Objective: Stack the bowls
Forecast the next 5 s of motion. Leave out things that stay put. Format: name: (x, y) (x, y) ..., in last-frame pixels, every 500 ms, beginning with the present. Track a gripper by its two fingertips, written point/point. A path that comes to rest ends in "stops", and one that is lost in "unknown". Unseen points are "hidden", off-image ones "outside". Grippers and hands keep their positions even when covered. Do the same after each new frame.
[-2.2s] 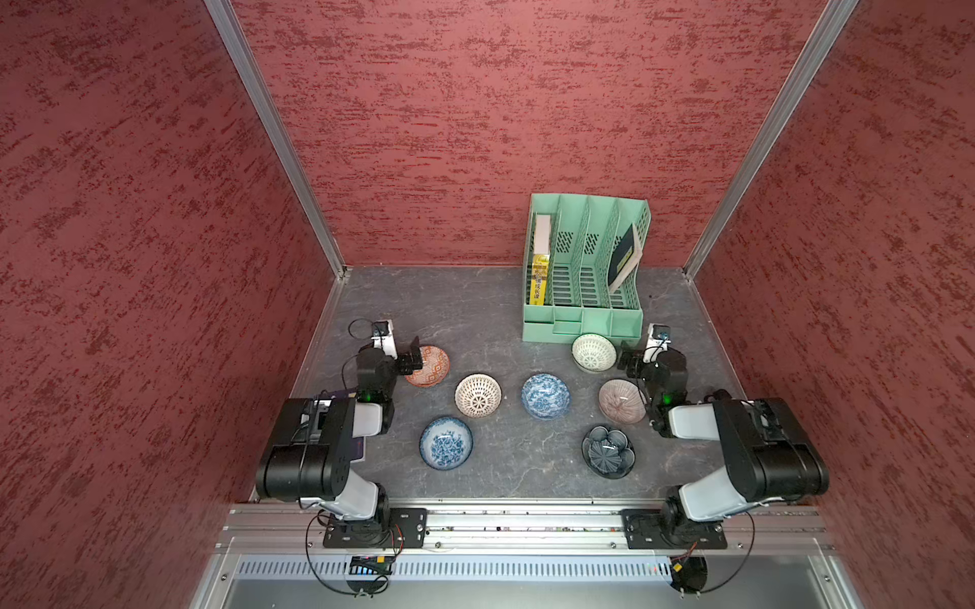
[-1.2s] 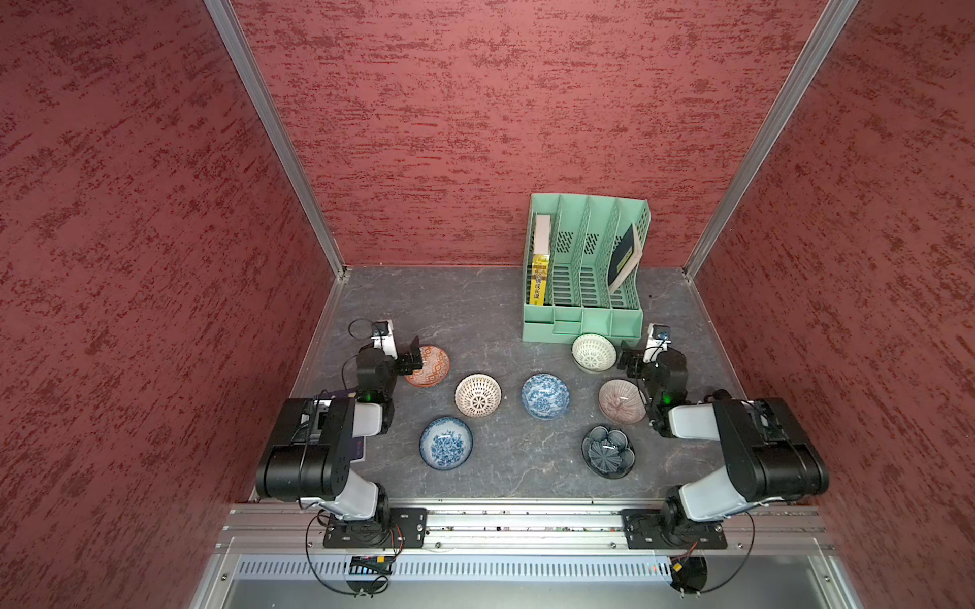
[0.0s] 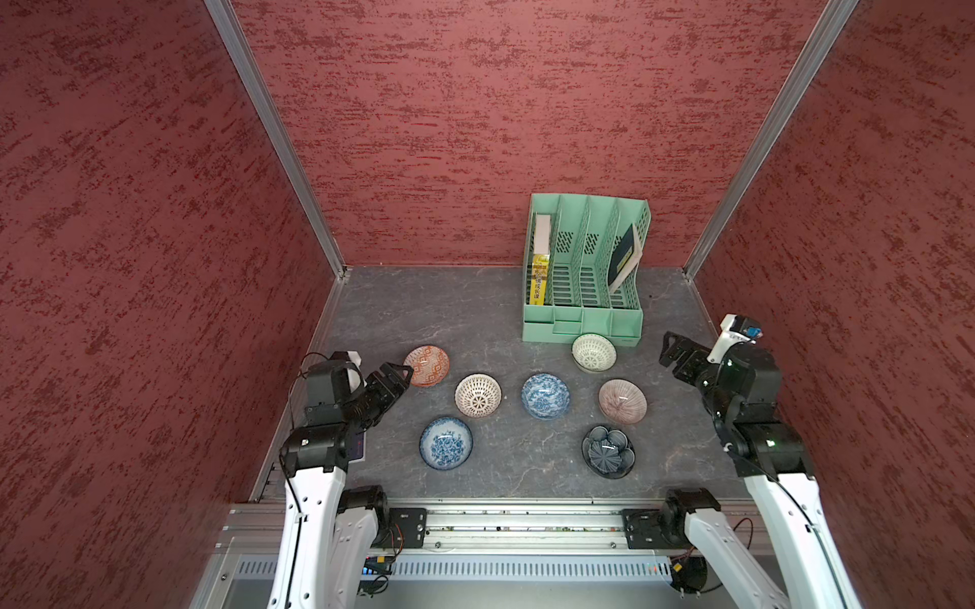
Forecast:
pink patterned bowl: (622, 400) (622, 400) (622, 400) (622, 400) (622, 400) (622, 400) (623, 398) (618, 388) (606, 364) (567, 368) (522, 378)
robot's left gripper: (392, 393)/(412, 370) (408, 402)/(427, 376) (407, 405)/(427, 377) (407, 406)/(427, 377) (407, 405)/(427, 376) (408, 405)/(427, 377) (407, 405)/(427, 377) (408, 405)/(428, 377) (420, 370)/(441, 352) (461, 365)/(485, 356) (465, 377)/(485, 371)
robot's right gripper: (664, 334)/(703, 352) (663, 361)/(697, 380) (650, 392)/(678, 410) (641, 411)/(661, 427) (640, 410)/(653, 421) (640, 411)/(647, 417) (641, 412)/(643, 414) (647, 407)/(649, 408) (638, 372)/(640, 374) (570, 373)/(573, 374) (531, 382)/(534, 382)

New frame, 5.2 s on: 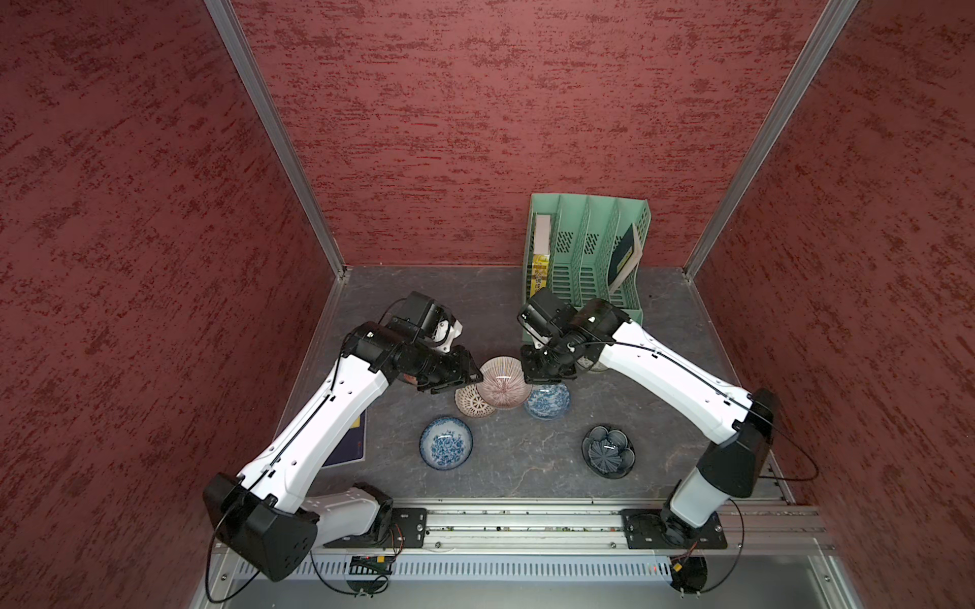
pink patterned bowl: (504, 382) (499, 383) (494, 384) (489, 385) (480, 396) stops
robot's left gripper: (465, 384)/(482, 379) (470, 388)/(478, 386) (469, 389)/(472, 388) (462, 389)/(465, 389) (455, 402)/(457, 401) stops
robot's right gripper: (527, 380)/(530, 380) (522, 382)/(525, 382) (518, 382)/(521, 382) (505, 376)/(532, 375) (538, 358)/(565, 360) (538, 369)/(565, 371) (541, 372)/(567, 374) (541, 374)/(567, 376) (540, 375)/(566, 376) (541, 374)/(567, 376) (546, 369)/(572, 372)

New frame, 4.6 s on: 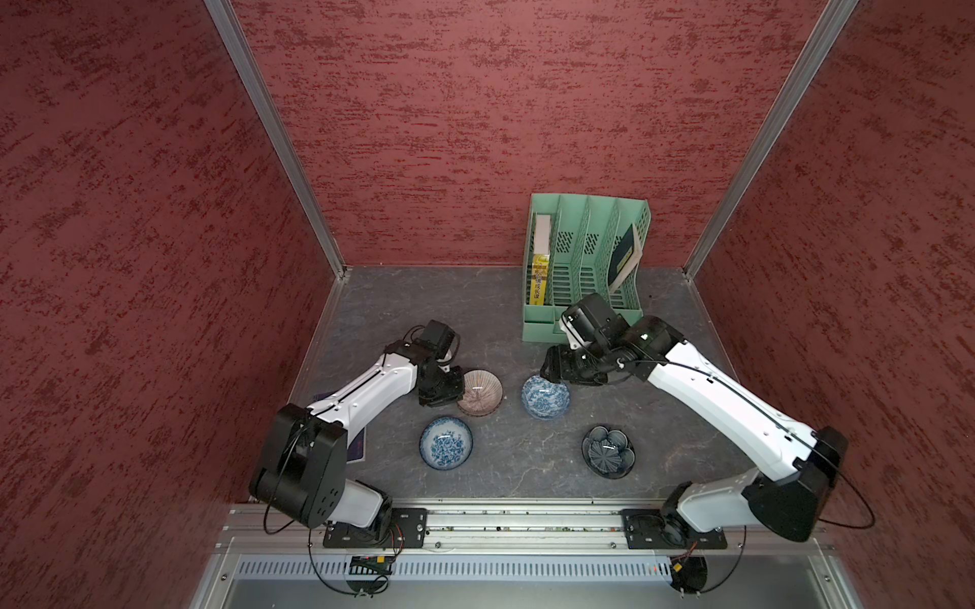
white and green patterned bowl: hidden hidden hidden hidden (594, 353) (594, 353) (593, 354) (590, 355) (580, 357) (552, 364) (517, 382)
robot's left gripper: (456, 400)/(462, 398) (453, 399)/(459, 397) (456, 400)/(459, 399) (453, 398)/(460, 396) (446, 395)/(455, 392) (443, 398)/(453, 395) (443, 399)/(453, 396) (443, 399)/(453, 396) (451, 388)/(461, 385) (464, 379)/(477, 375) (469, 382)/(482, 377)
robot's right gripper: (542, 373)/(568, 375) (547, 368)/(573, 371) (547, 367)/(573, 371) (562, 361)/(587, 366) (598, 350)/(619, 358) (609, 356)/(620, 360) (609, 364)/(615, 366) (608, 361)/(611, 362) (611, 356)/(614, 357) (577, 367)/(579, 367) (537, 380)/(539, 380)

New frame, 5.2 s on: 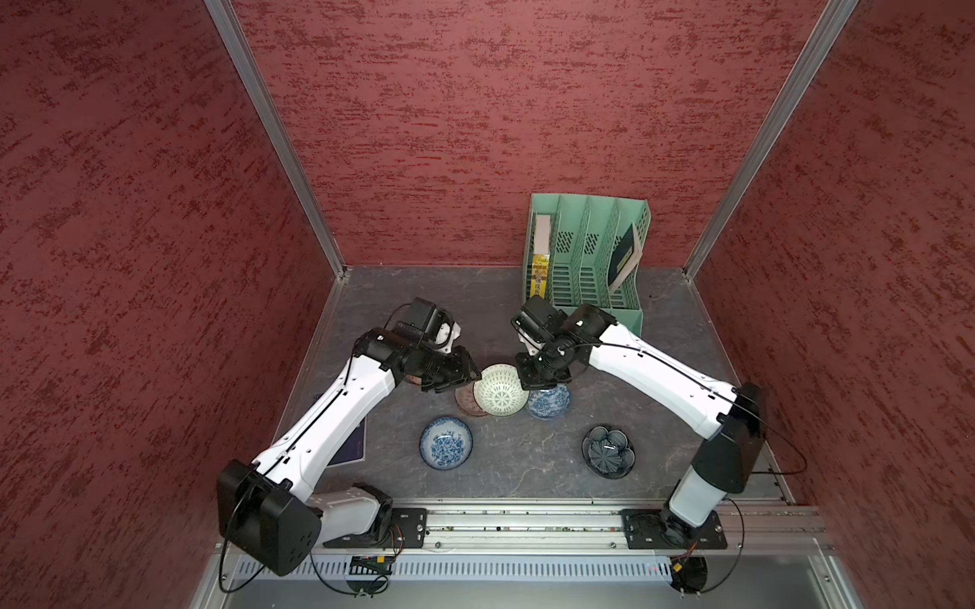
white and green patterned bowl: (501, 390) (488, 395) (487, 396) (486, 396) (484, 395) (480, 389) stops
robot's left gripper: (467, 382)/(481, 377) (461, 386)/(475, 382) (461, 389)/(474, 386) (461, 397)/(467, 396) (460, 398)/(463, 397) stops
robot's right gripper: (524, 387)/(527, 386) (510, 391)/(513, 391) (510, 392)/(512, 391) (510, 392)/(513, 391) (505, 391)/(516, 389) (509, 387)/(533, 383) (525, 381)/(548, 379) (527, 385)/(550, 383) stops

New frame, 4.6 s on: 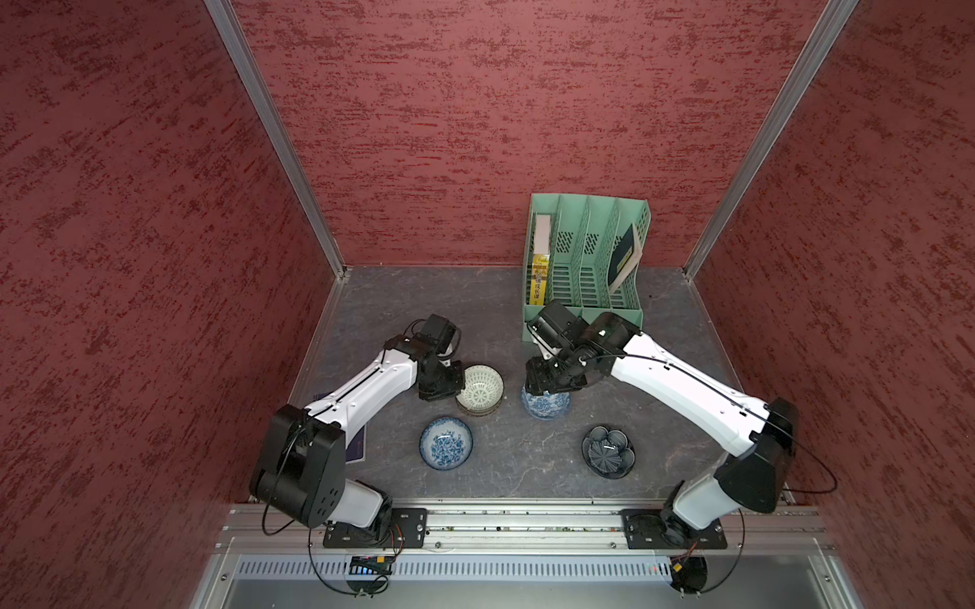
dark petal-patterned bowl: (608, 451) (608, 451) (608, 451) (608, 451) (608, 451) (608, 451) (608, 451) (606, 451) (603, 444) (596, 421) (562, 401)
robot's left gripper: (457, 392)/(459, 392) (456, 392)/(462, 390) (453, 392)/(463, 389) (439, 386)/(452, 383) (436, 392)/(450, 388) (436, 398)/(451, 394) (435, 395)/(450, 391) (436, 396)/(451, 391) (436, 396)/(451, 391) (443, 394)/(458, 389) (462, 378)/(477, 373)
robot's right gripper: (527, 388)/(550, 386) (528, 391)/(551, 388) (528, 391)/(551, 388) (555, 375)/(579, 375) (603, 396)/(626, 401) (624, 436)/(644, 443) (628, 451)/(642, 456) (625, 456)/(633, 459) (622, 452)/(625, 453) (621, 428)/(624, 429) (592, 401)/(595, 402)

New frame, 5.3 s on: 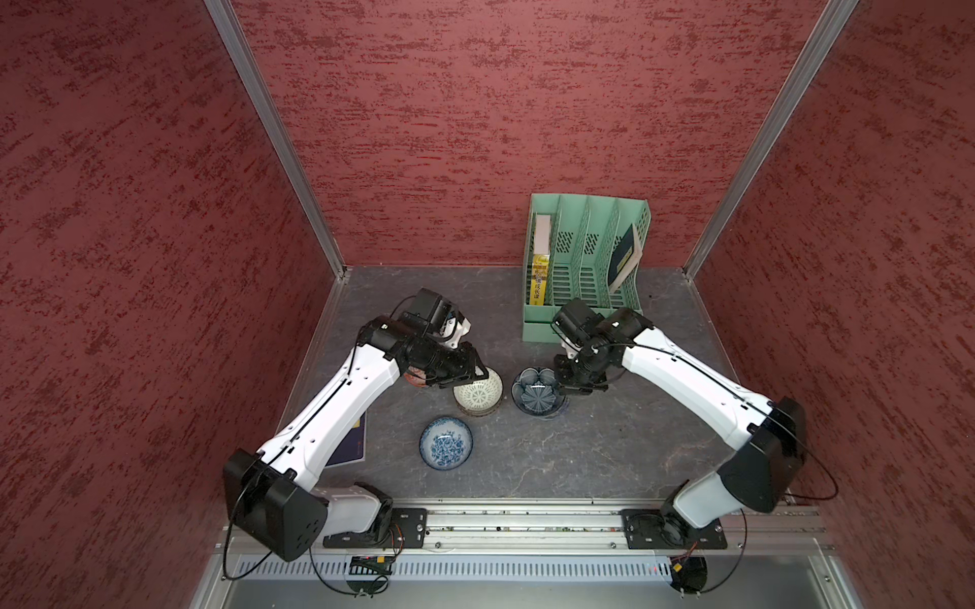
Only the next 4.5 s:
dark petal-patterned bowl: (538, 391) (509, 390) (503, 391) (500, 391) (489, 387) (478, 381) stops
robot's left gripper: (473, 380)/(488, 376) (475, 384)/(488, 382) (474, 390)/(480, 389) (475, 391)/(477, 390) (465, 386)/(467, 386) (454, 384)/(456, 384) stops
robot's right gripper: (561, 392)/(564, 393) (531, 390)/(534, 390) (525, 389)/(528, 389) (523, 390)/(526, 390) (510, 383)/(530, 382) (522, 379)/(542, 378) (528, 389)/(547, 389) stops

